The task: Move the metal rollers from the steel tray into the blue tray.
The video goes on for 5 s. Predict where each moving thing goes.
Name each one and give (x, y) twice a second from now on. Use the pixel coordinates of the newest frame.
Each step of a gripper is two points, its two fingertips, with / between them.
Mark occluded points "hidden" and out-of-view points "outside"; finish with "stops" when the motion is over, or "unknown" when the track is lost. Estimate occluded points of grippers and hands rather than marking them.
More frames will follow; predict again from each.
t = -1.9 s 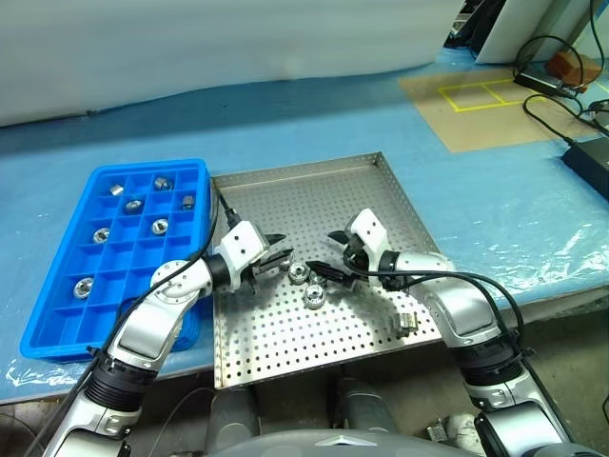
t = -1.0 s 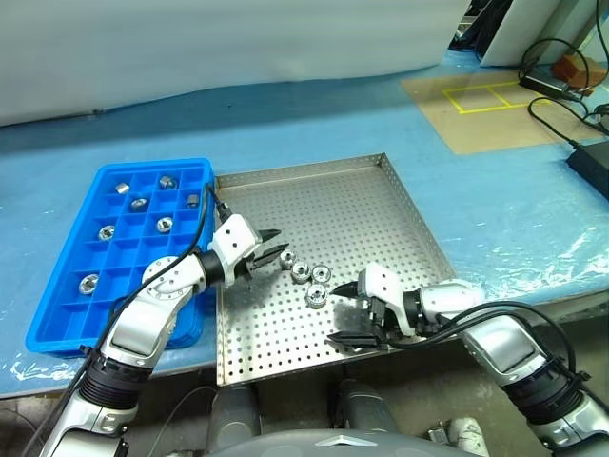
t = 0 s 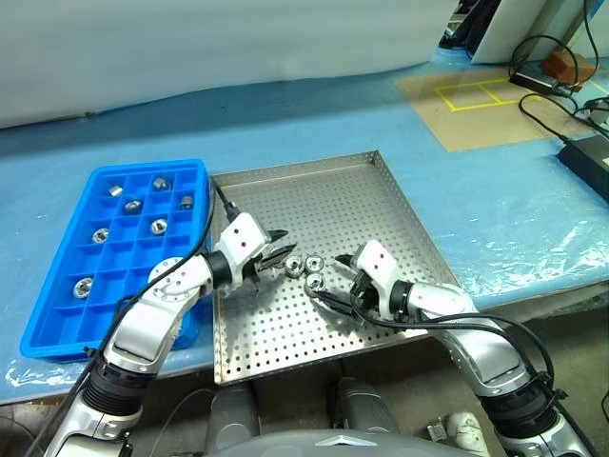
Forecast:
metal roller: (279, 257) (275, 248) (276, 247) (281, 244) (290, 240) (299, 236) (295, 225) (296, 215) stops
metal roller: (294, 267) (289, 257) (291, 256) (297, 254) (307, 250) (317, 247) (305, 236) (295, 228) stops
metal roller: (314, 265) (308, 257) (310, 255) (317, 254) (327, 252) (338, 249) (322, 243) (305, 241) (305, 239) stops
metal roller: (315, 285) (307, 276) (310, 274) (317, 271) (330, 269) (342, 266) (319, 257) (294, 254) (294, 254) (292, 248) (297, 252)
left gripper: (289, 232)/(297, 244) (286, 236)/(295, 248) (285, 239)/(293, 252) (287, 235)/(294, 249) (290, 226)/(295, 242) (293, 218)/(297, 234) (292, 214)/(296, 229) (286, 203)/(292, 217) (281, 199)/(288, 212) stops
right gripper: (334, 258)/(312, 291) (317, 252)/(294, 283) (318, 252)/(296, 280) (323, 252)/(303, 278) (332, 251)/(314, 275) (342, 250)/(324, 272) (334, 236)/(316, 256) (327, 223)/(308, 244) (311, 224)/(289, 247) (306, 220)/(283, 239) (305, 225)/(287, 243)

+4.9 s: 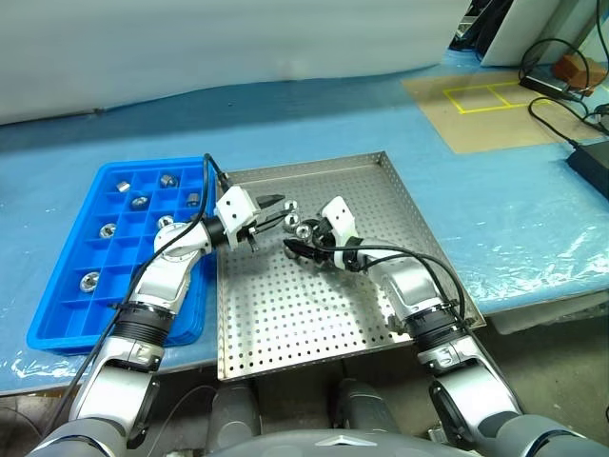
metal roller: (291, 208) (303, 223) (308, 229) (322, 231) (355, 238) (343, 224) (296, 193) (308, 202) (314, 213) stops
metal roller: (291, 223) (308, 236) (316, 243) (330, 246) (364, 252) (352, 235) (284, 206) (296, 212) (303, 225) stops
metal roller: (304, 233) (323, 245) (334, 252) (350, 254) (383, 260) (370, 243) (306, 214) (318, 222) (323, 233) (321, 236) (319, 231)
metal roller: (292, 249) (316, 263) (329, 272) (345, 275) (379, 278) (368, 259) (300, 237) (310, 243) (316, 255) stops
left gripper: (285, 196)/(292, 210) (283, 193)/(290, 206) (291, 204)/(294, 219) (299, 200)/(301, 223) (299, 201)/(304, 241) (306, 201)/(309, 239) (299, 199)/(303, 239) (295, 187)/(300, 227) (306, 186)/(306, 228) (321, 191)/(314, 234) (323, 205)/(310, 228)
right gripper: (302, 223)/(283, 241) (319, 234)/(306, 254) (327, 240)/(317, 262) (343, 243)/(336, 265) (377, 248)/(373, 268) (363, 232)/(361, 251) (298, 200)/(287, 225) (310, 208)/(300, 230) (315, 221)/(305, 245) stops

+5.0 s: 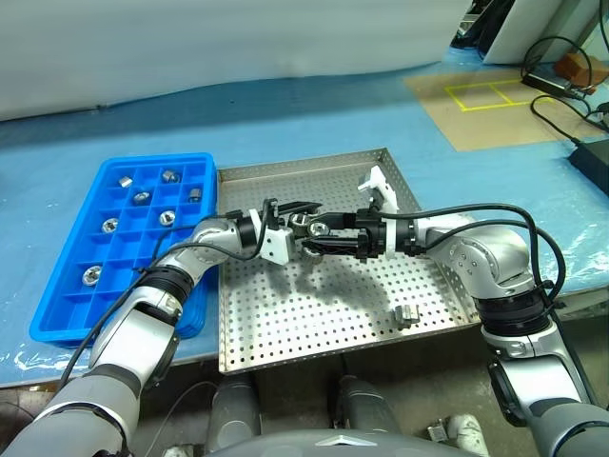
metal roller: (309, 213) (309, 227) (302, 229) (292, 222) (290, 219) (288, 203) stops
metal roller: (299, 225) (308, 235) (314, 235) (305, 226) (304, 222) (303, 203) (304, 206) stops
metal roller: (319, 231) (329, 242) (335, 239) (325, 230) (323, 226) (323, 206) (324, 208) stops
metal roller: (312, 252) (324, 262) (336, 255) (333, 242) (334, 235) (336, 211) (336, 212) (338, 214) stops
left gripper: (323, 205)/(310, 228) (326, 214)/(311, 237) (315, 215)/(306, 236) (304, 207)/(298, 229) (301, 204)/(296, 226) (299, 188)/(298, 211) (300, 191)/(299, 213) stops
right gripper: (310, 220)/(302, 243) (321, 229)/(314, 255) (337, 230)/(330, 255) (342, 226)/(330, 254) (353, 213)/(338, 250) (352, 206)/(338, 250) (341, 174)/(324, 221) (342, 210)/(332, 226) (344, 216)/(338, 231) (348, 199)/(342, 222) (344, 190)/(334, 229)

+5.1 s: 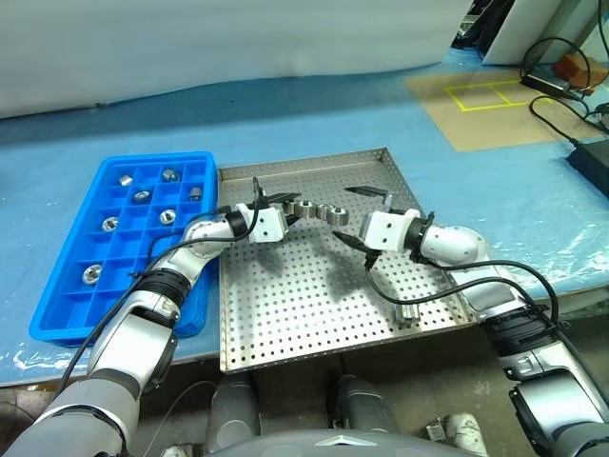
metal roller: (290, 208) (290, 208) (297, 208) (306, 209) (307, 210) (296, 208) stops
metal roller: (305, 209) (305, 209) (313, 209) (323, 208) (323, 209) (313, 208) (314, 208) (314, 208) (314, 207) stops
metal roller: (324, 212) (324, 212) (331, 212) (340, 212) (339, 212) (329, 208) (330, 208) stops
metal roller: (338, 217) (338, 217) (346, 215) (358, 212) (388, 218) (414, 222) (395, 220) (381, 216) (365, 203) (346, 187) (327, 172)
left gripper: (302, 193)/(301, 216) (302, 194)/(301, 216) (308, 195)/(308, 216) (316, 197)/(316, 216) (314, 197)/(316, 217) (304, 196)/(307, 215) (304, 197)/(308, 215) (304, 197)/(308, 215) (304, 197)/(308, 215) (306, 196)/(309, 214) (308, 194)/(311, 212)
right gripper: (344, 189)/(332, 231) (324, 198)/(319, 227) (334, 203)/(328, 221) (348, 204)/(339, 218) (380, 211)/(368, 221) (408, 214)/(394, 223) (393, 210)/(377, 223) (394, 209)/(367, 231) (389, 204)/(363, 223) (366, 197)/(348, 208) (343, 189)/(334, 193)

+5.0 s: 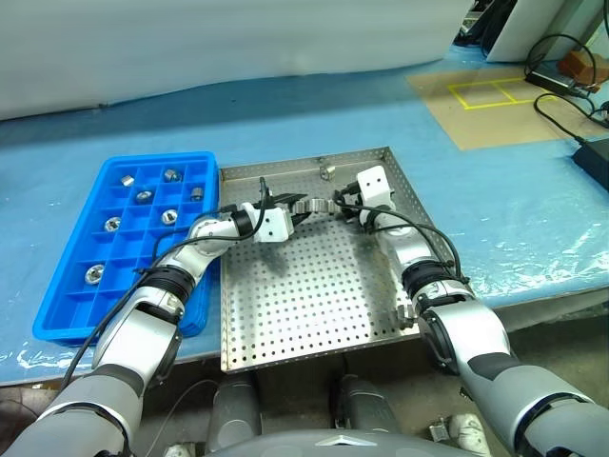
metal roller: (301, 207) (294, 195) (281, 185) (289, 190) (295, 194) (294, 193) (292, 191) (295, 196) (314, 211) (297, 195) (297, 195)
metal roller: (319, 206) (310, 192) (298, 182) (307, 187) (315, 192) (313, 191) (311, 190) (315, 196) (334, 212) (317, 193) (316, 193)
metal roller: (334, 207) (326, 192) (315, 182) (324, 188) (333, 193) (331, 193) (329, 193) (333, 199) (351, 213) (392, 228) (369, 236)
left gripper: (308, 194)/(311, 212) (300, 182)/(304, 200) (288, 174)/(293, 191) (296, 178)/(301, 196) (304, 182)/(307, 200) (303, 181)/(307, 199) (302, 180)/(305, 198) (306, 185)/(309, 204) (324, 200)/(324, 219) (305, 183)/(309, 202) (304, 183)/(309, 202)
right gripper: (343, 189)/(334, 193) (344, 175)/(327, 175) (339, 163)/(316, 186) (327, 171)/(305, 201) (321, 178)/(300, 208) (324, 182)/(304, 210) (324, 186)/(313, 202) (328, 190)/(318, 207) (344, 202)/(339, 221) (391, 219)/(384, 235) (366, 227)/(363, 244)

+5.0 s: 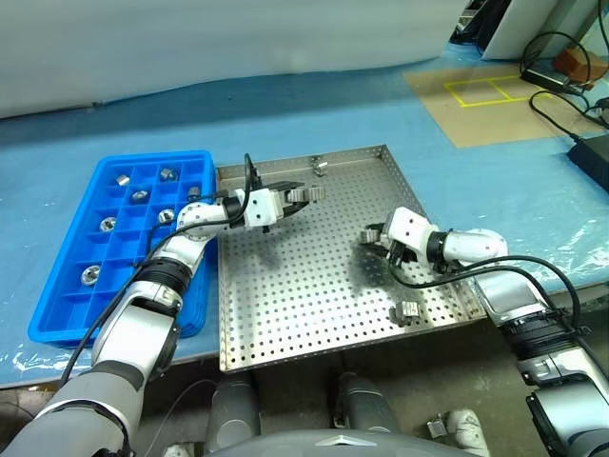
metal roller: (297, 195) (297, 195) (296, 195) (297, 196) (298, 196) (300, 199) (300, 202) (302, 204) (318, 211) (332, 216) (340, 217)
metal roller: (316, 193) (316, 193) (315, 194) (317, 195) (317, 195) (320, 198) (319, 200) (321, 203) (337, 212) (353, 218) (361, 219)
left gripper: (304, 183)/(309, 202) (304, 183)/(309, 202) (305, 184)/(308, 202) (306, 184)/(310, 202) (305, 185)/(310, 203) (308, 187)/(311, 206) (309, 190)/(310, 210) (312, 193)/(314, 212) (329, 199)/(327, 220) (344, 204)/(343, 225) (352, 204)/(350, 226)
right gripper: (366, 227)/(363, 244) (364, 233)/(356, 263) (366, 227)/(356, 255) (354, 196)/(337, 228) (337, 178)/(317, 211) (316, 177)/(300, 210) (314, 187)/(308, 208) (317, 190)/(311, 210) (332, 199)/(329, 219) (348, 206)/(345, 227) (356, 207)/(353, 228)

